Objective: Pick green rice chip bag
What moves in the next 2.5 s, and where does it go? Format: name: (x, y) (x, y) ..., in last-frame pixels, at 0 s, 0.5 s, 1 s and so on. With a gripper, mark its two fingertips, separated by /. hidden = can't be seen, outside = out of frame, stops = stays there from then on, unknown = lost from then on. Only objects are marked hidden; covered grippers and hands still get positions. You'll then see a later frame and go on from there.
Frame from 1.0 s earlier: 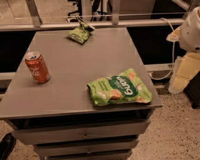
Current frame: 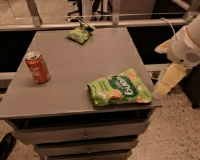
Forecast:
green Dang rice chip bag: (119, 88) (119, 88) (119, 88) (117, 89) (116, 86) (116, 82)
robot gripper: (155, 50)/(156, 97) (139, 63)/(136, 104) (127, 70)/(124, 109) (118, 76)/(115, 105) (115, 76)/(113, 97) (115, 74)/(115, 89)

